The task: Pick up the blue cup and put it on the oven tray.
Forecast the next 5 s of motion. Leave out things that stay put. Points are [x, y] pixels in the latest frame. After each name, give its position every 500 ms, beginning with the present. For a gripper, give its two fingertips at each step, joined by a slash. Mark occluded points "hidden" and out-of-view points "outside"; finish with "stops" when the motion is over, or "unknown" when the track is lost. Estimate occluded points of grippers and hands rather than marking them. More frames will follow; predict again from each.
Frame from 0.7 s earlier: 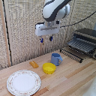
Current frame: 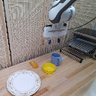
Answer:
blue cup: [56, 59] [56, 59] [56, 59] [56, 59] [56, 59] [55, 59] [56, 55] [57, 45] [61, 36] [69, 33] [76, 35]
gripper: [59, 42]/[51, 43] [65, 45]/[57, 45] [66, 50]/[58, 51] [65, 56]/[58, 57] [63, 58]/[55, 59] [61, 59]/[56, 59] [60, 56]/[59, 56] [61, 44]/[61, 44] [64, 35]/[64, 35] [74, 33]/[74, 33] [82, 34]/[82, 34]

